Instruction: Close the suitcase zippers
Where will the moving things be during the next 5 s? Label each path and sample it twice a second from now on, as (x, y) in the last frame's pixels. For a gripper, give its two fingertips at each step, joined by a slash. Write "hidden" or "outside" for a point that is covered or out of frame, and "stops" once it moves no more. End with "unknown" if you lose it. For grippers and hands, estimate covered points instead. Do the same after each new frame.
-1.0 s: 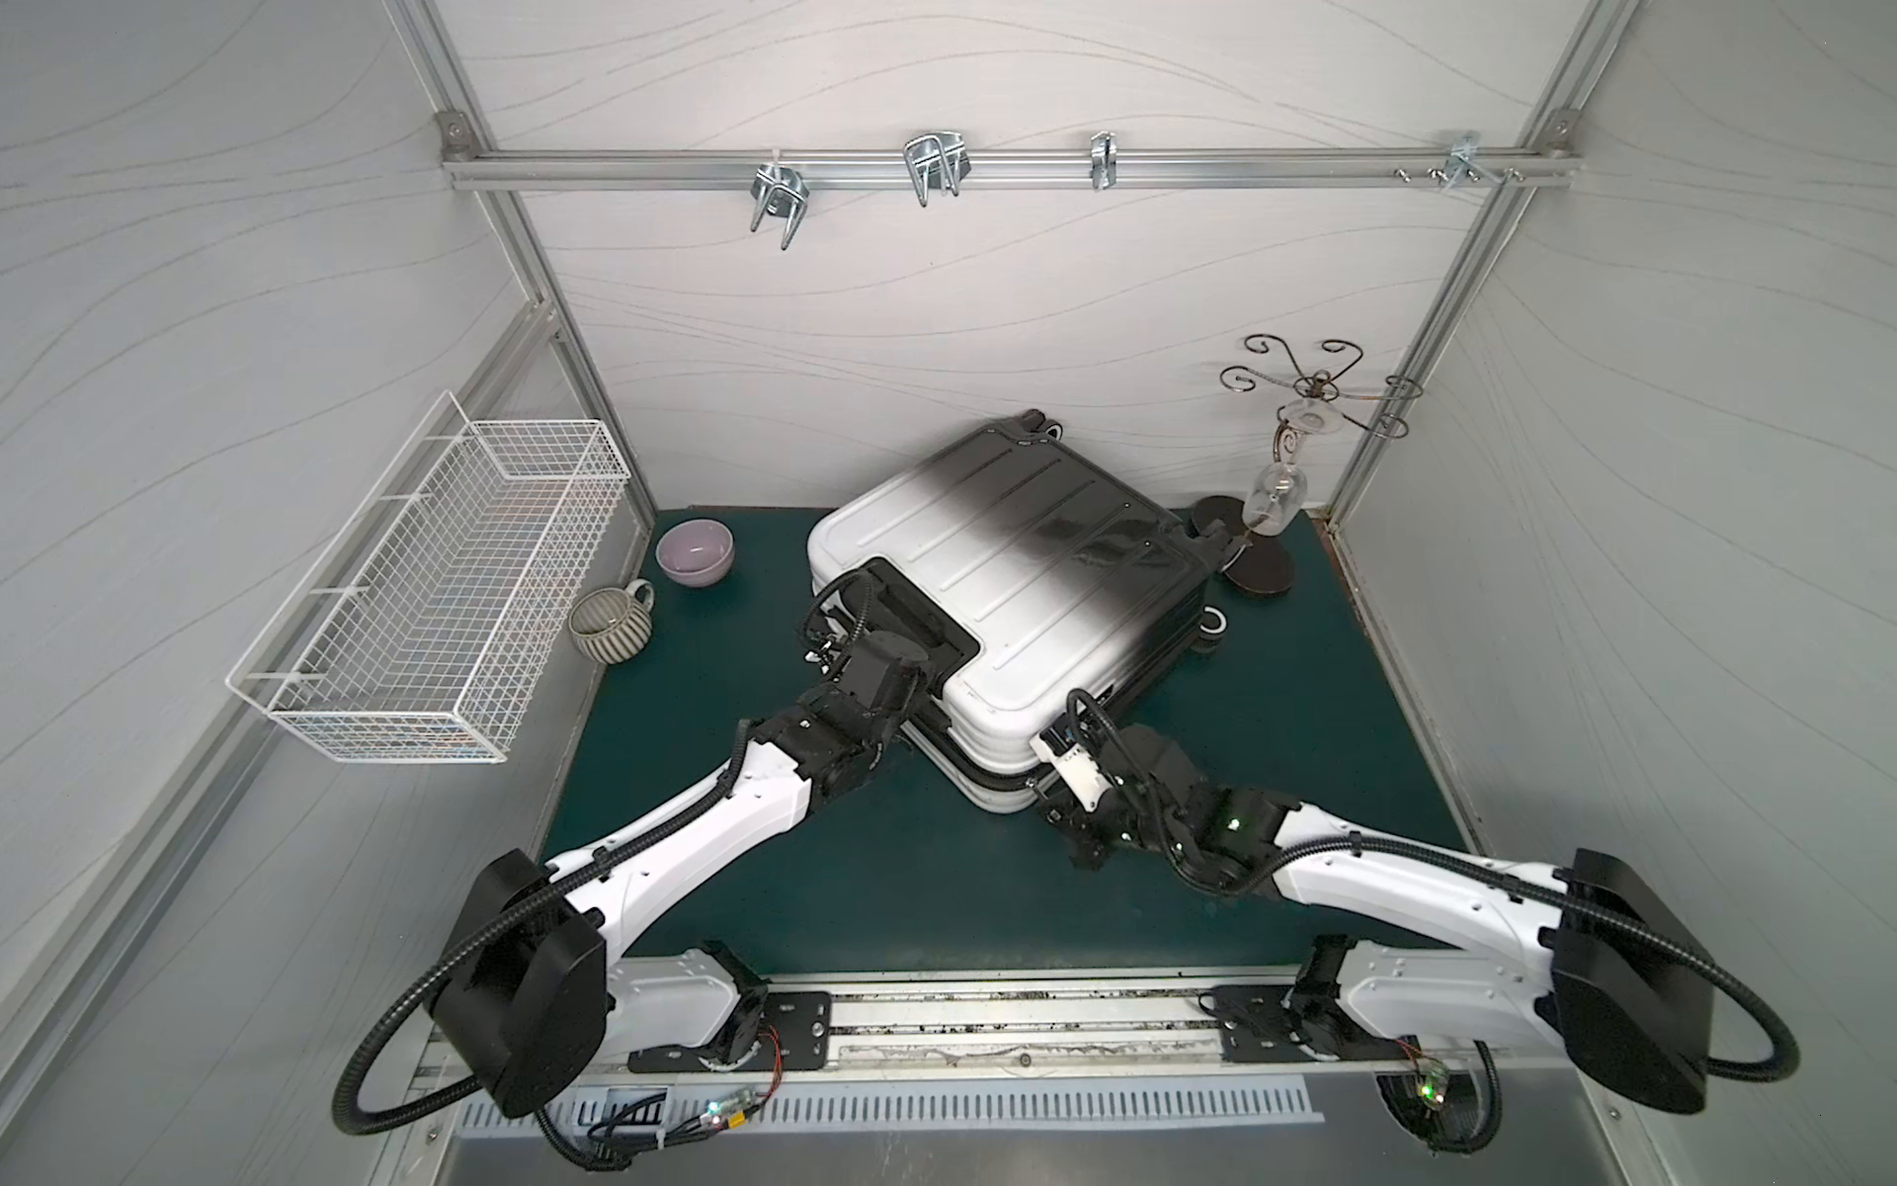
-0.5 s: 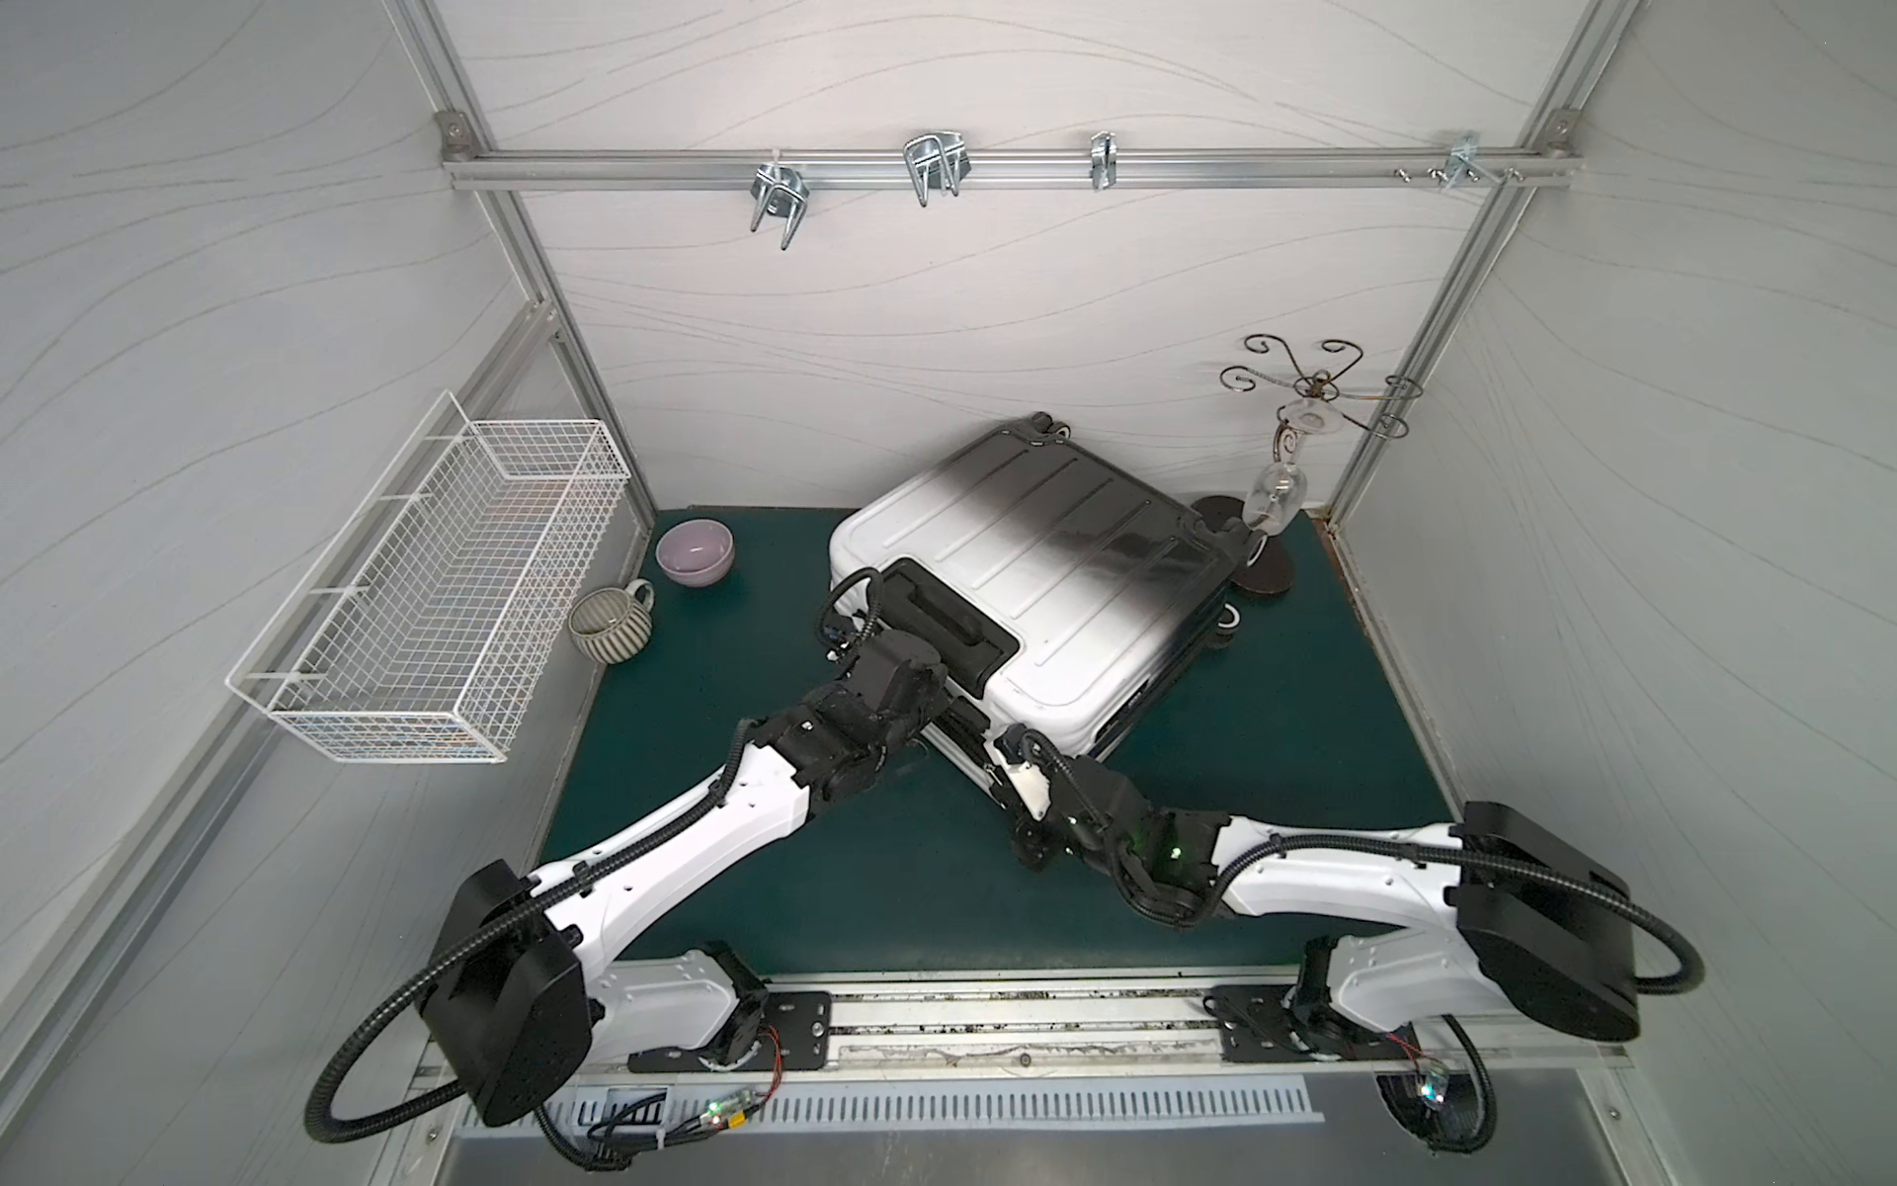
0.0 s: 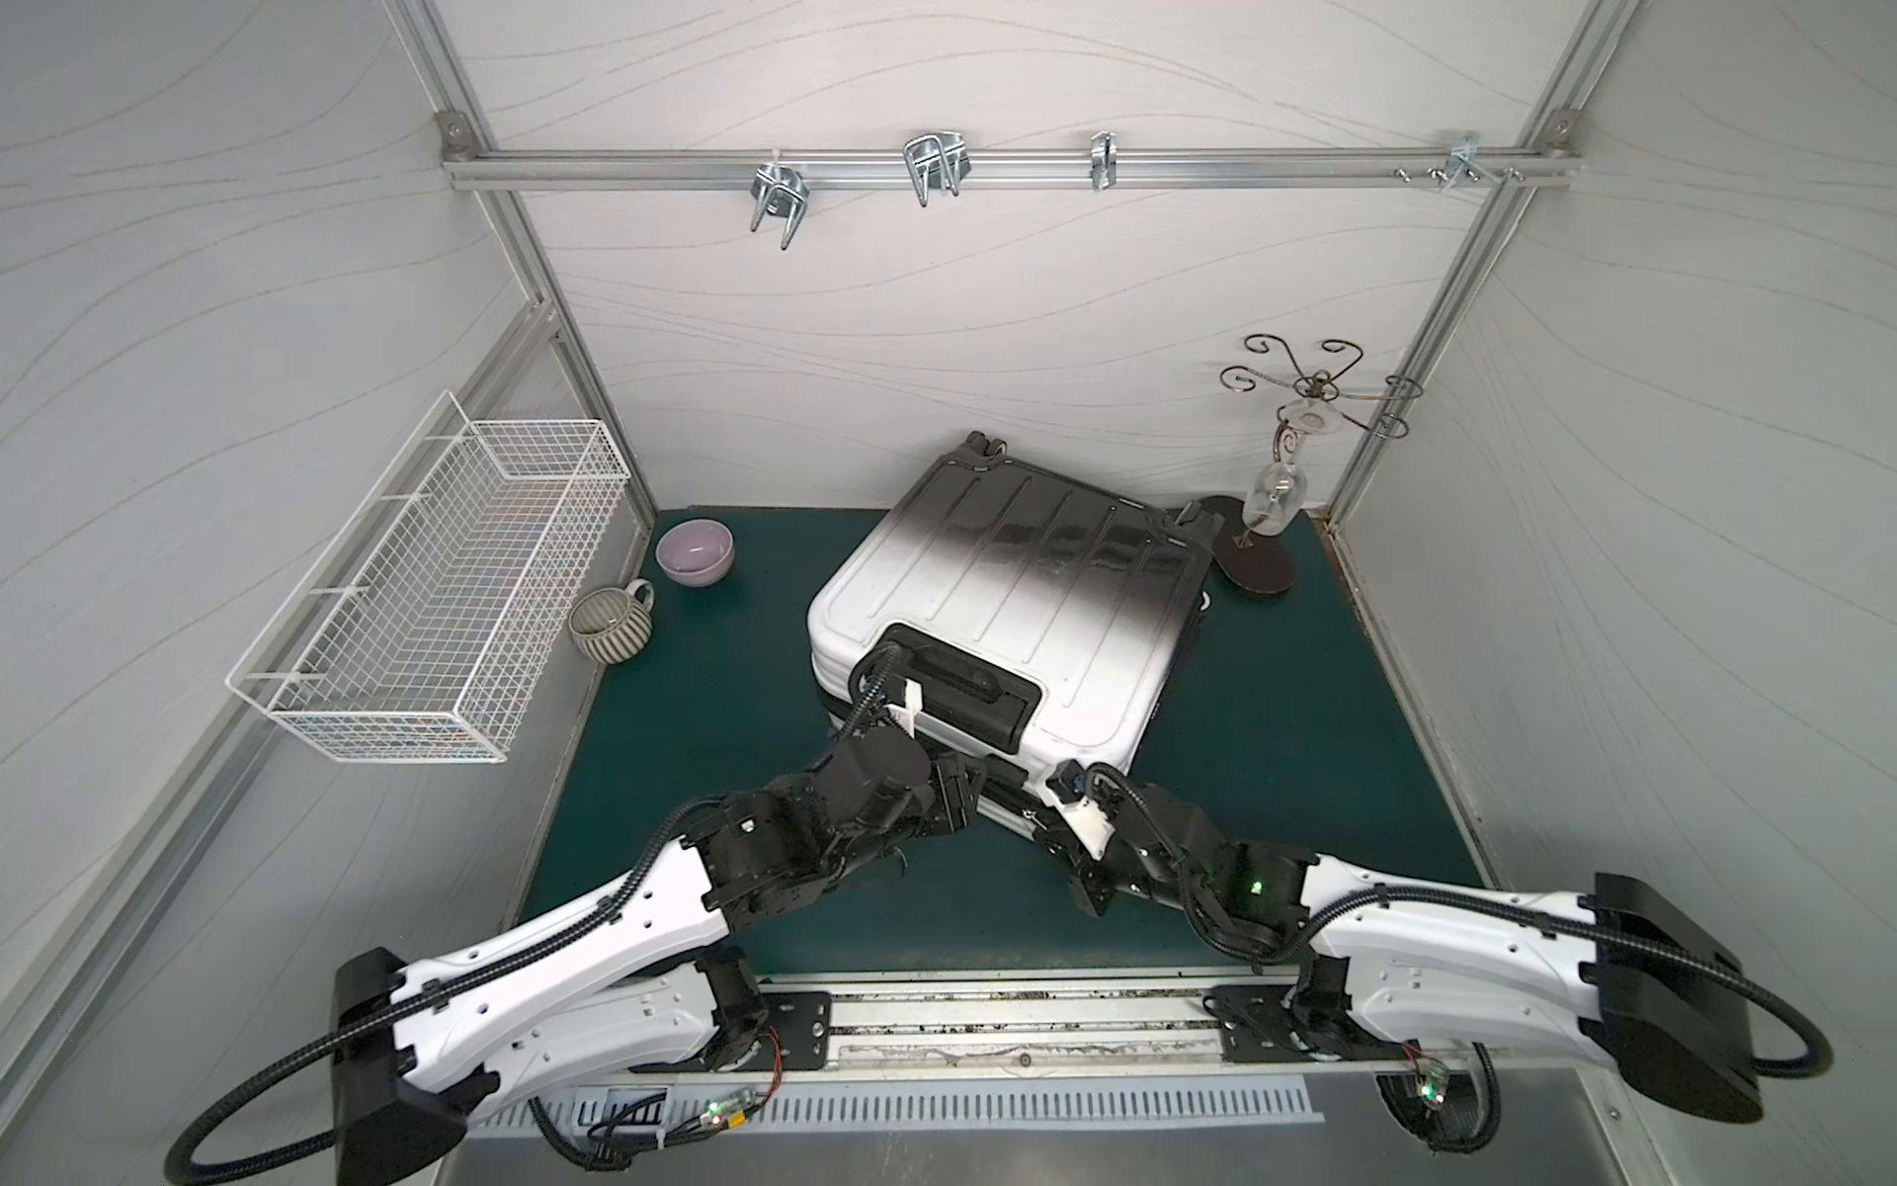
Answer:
black and white suitcase: (1011, 626) (1040, 614) (1096, 617) (1135, 619) (1149, 617) (1135, 626) (1126, 629) (1127, 628) (1137, 626) stops
left gripper: (987, 774)/(981, 789) (874, 599)/(874, 649) (958, 616)/(947, 651) (1023, 643)/(1003, 670) (1055, 682)/(1032, 712) (1004, 686)/(986, 713) (947, 713)/(933, 737) (973, 810)/(967, 839) (983, 778)/(977, 795) (1018, 789)/(1009, 802) (1016, 776)/(1008, 788)
right gripper: (1031, 815)/(1037, 827) (1109, 786)/(1114, 798) (1155, 786)/(1157, 803) (1151, 790)/(1151, 809) (1071, 800)/(1074, 815) (999, 791)/(1001, 808) (972, 775)/(957, 818) (1103, 705)/(1120, 735) (1100, 690)/(1112, 722) (1102, 683)/(1117, 715) (1108, 677)/(1123, 709)

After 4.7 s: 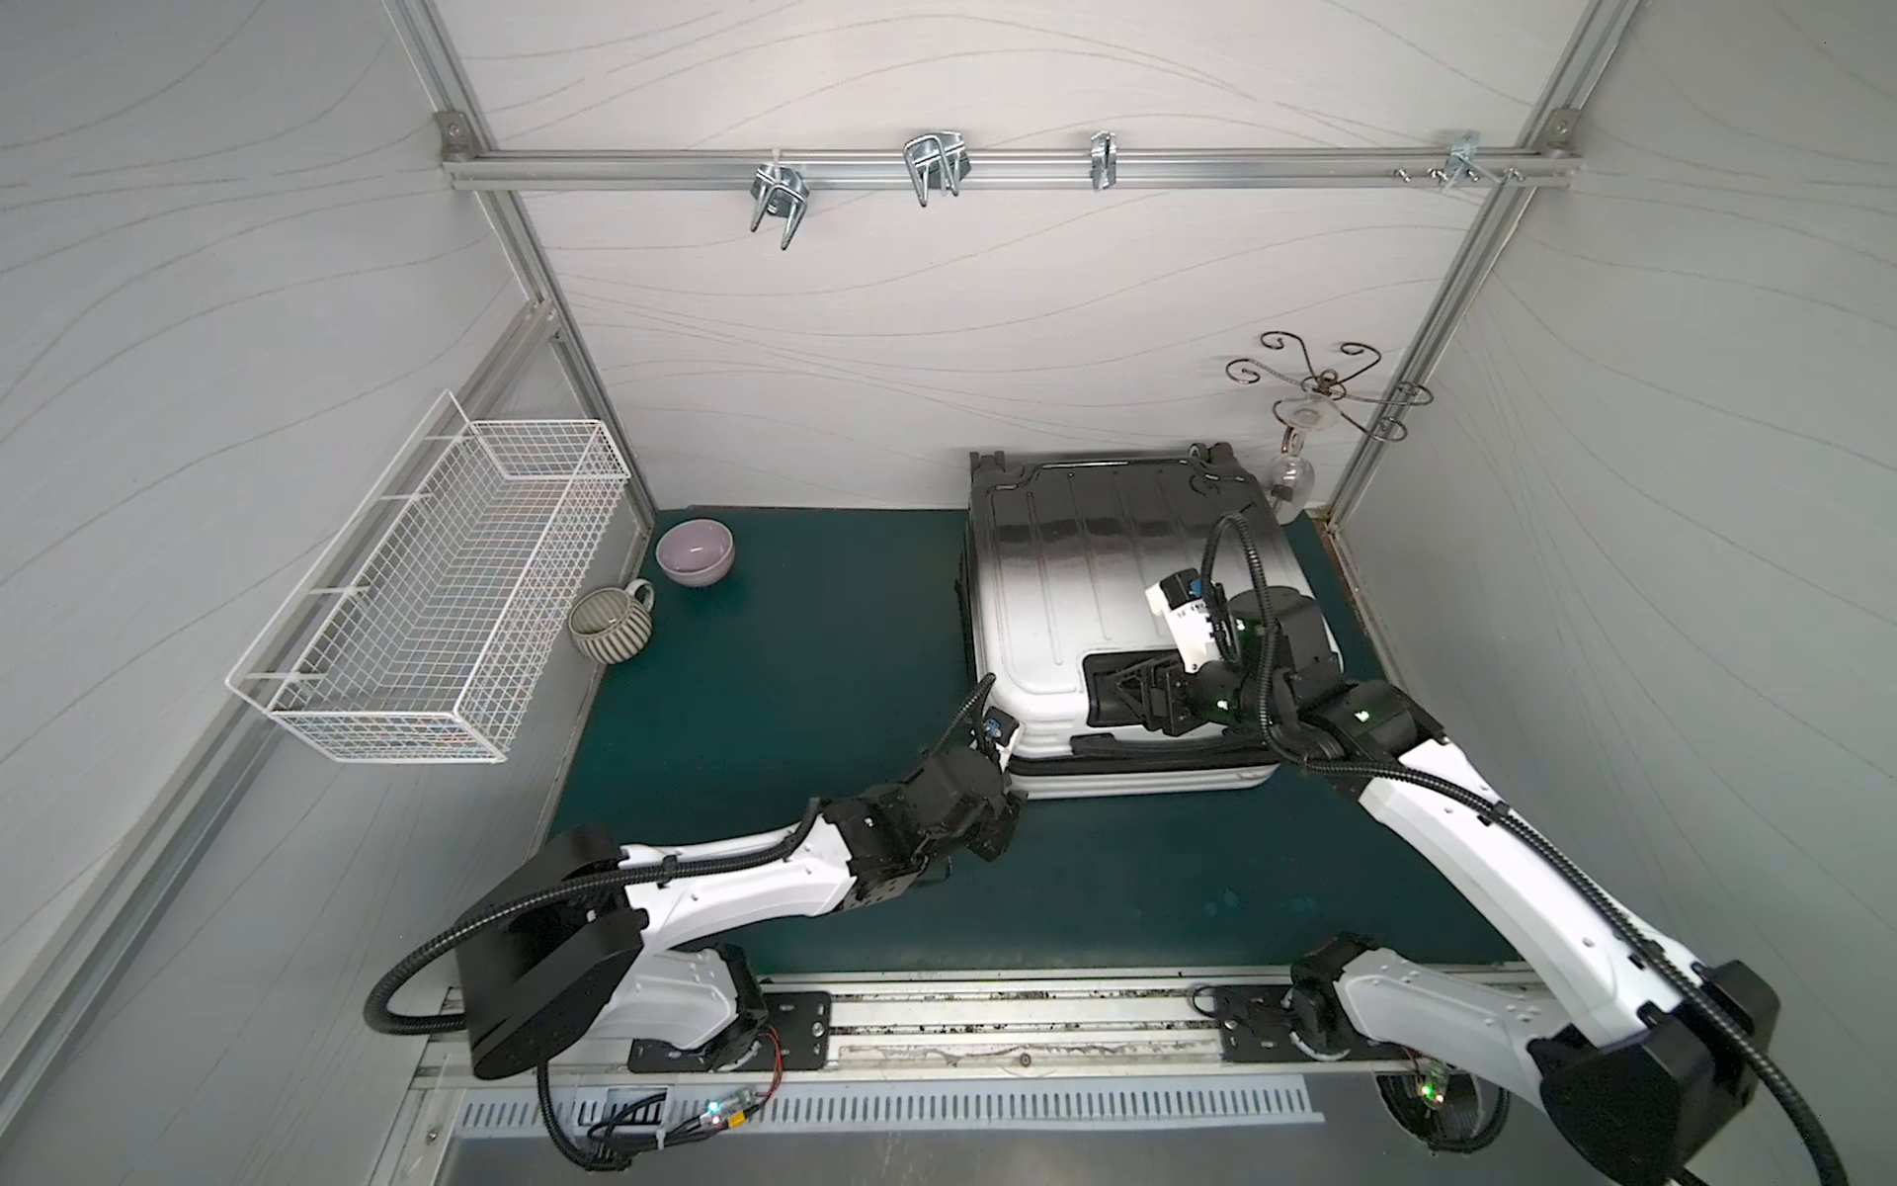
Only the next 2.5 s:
left gripper: (1026, 789)/(1017, 801) (1011, 769)/(1004, 781) (978, 747)/(973, 765) (888, 704)/(874, 720) (800, 693)/(770, 691) (786, 695)/(756, 692)
right gripper: (1106, 679)/(1120, 712) (1109, 675)/(1124, 708) (1117, 673)/(1133, 706) (1175, 653)/(1179, 695) (1251, 593)/(1231, 650) (1259, 566)/(1235, 625)

